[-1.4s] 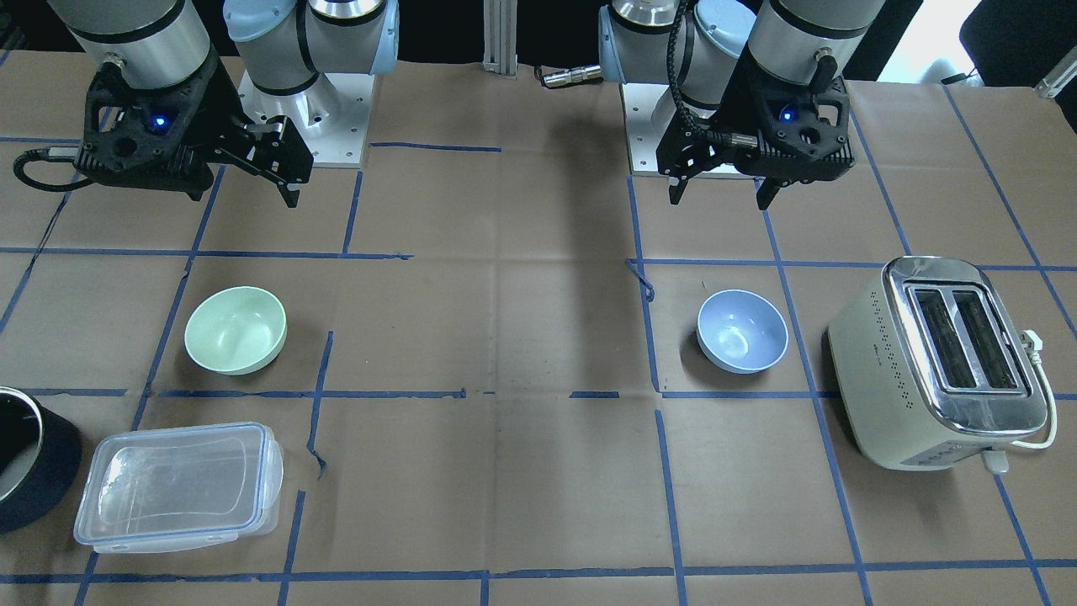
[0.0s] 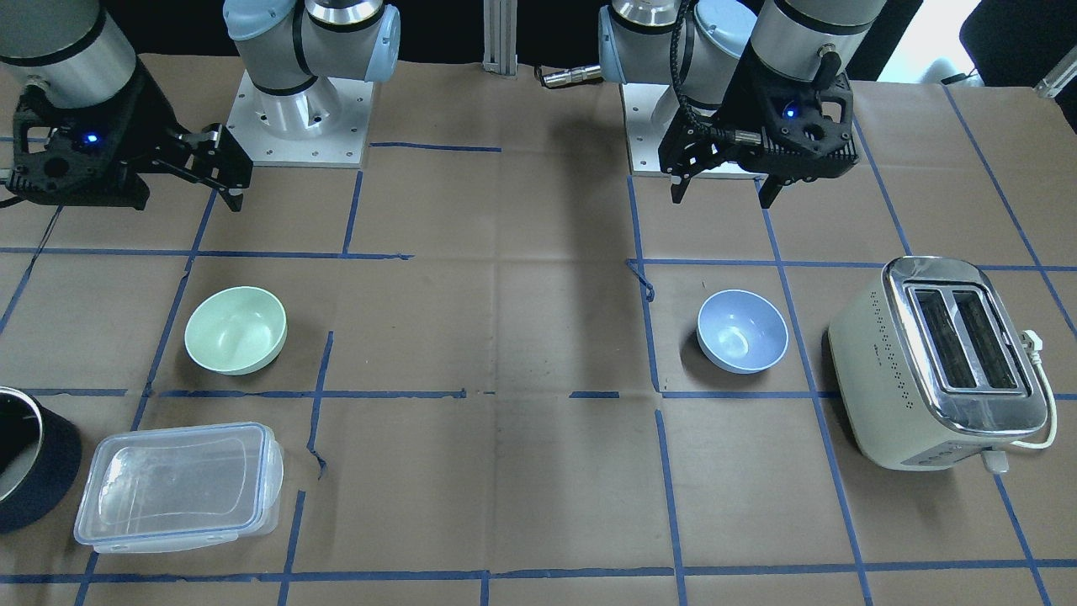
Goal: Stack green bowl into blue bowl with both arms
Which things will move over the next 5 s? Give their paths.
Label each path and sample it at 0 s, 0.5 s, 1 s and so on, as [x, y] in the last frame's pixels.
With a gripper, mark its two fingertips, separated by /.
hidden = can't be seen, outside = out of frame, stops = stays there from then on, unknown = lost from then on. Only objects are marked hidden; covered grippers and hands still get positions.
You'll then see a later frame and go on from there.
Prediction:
green bowl: [236, 330] [236, 330] [236, 330] [236, 330] [236, 330] [236, 330] [230, 326] [216, 316] [201, 305] [195, 291] [189, 275]
blue bowl: [742, 332] [742, 332] [742, 332] [742, 332] [742, 332] [743, 334] [709, 343] [617, 358] [526, 373] [508, 374] [495, 375]
robot's left gripper: [758, 202]/[679, 198] [761, 213]/[682, 206] [756, 263]/[686, 253] [744, 304]/[684, 298] [729, 323]/[676, 318] [709, 331]/[688, 329] [681, 340]/[679, 340] [556, 352]/[553, 352] [468, 354]/[466, 354] [467, 358]/[454, 354] [532, 330]/[468, 315]
robot's right gripper: [239, 205]/[152, 203] [159, 219]/[77, 219] [152, 244]/[76, 245] [189, 291]/[121, 292] [224, 305]/[163, 307] [224, 311]/[164, 312] [204, 317]/[194, 317] [187, 320]/[184, 320] [137, 289]/[134, 289] [123, 264]/[119, 264] [131, 270]/[128, 270]

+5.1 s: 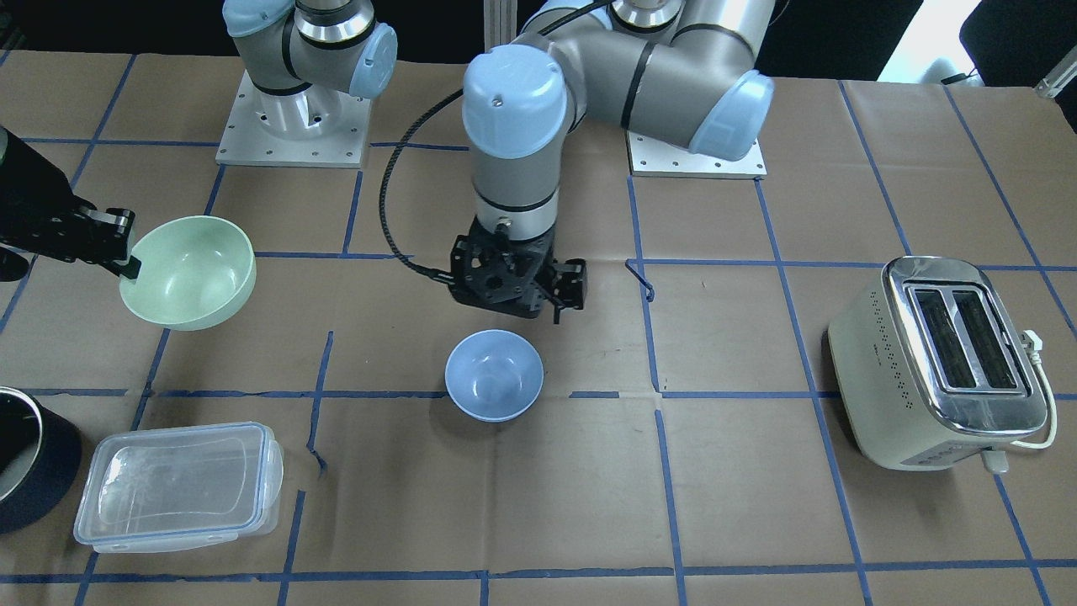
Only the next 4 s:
green bowl: [188, 273] [329, 315] [447, 351] [488, 366] stops
robot's left gripper: [554, 318]/[485, 304] [680, 238]/[601, 233] [746, 210]/[667, 212] [751, 212]/[672, 212] [755, 231]/[673, 228] stops
robot's right gripper: [140, 272]/[137, 272] [257, 303]/[254, 303] [409, 343]/[406, 342] [448, 364]/[446, 364] [447, 364]/[445, 363] [452, 365]/[439, 362] [443, 355]/[387, 344] [368, 272]/[288, 261] [324, 216]/[241, 206]

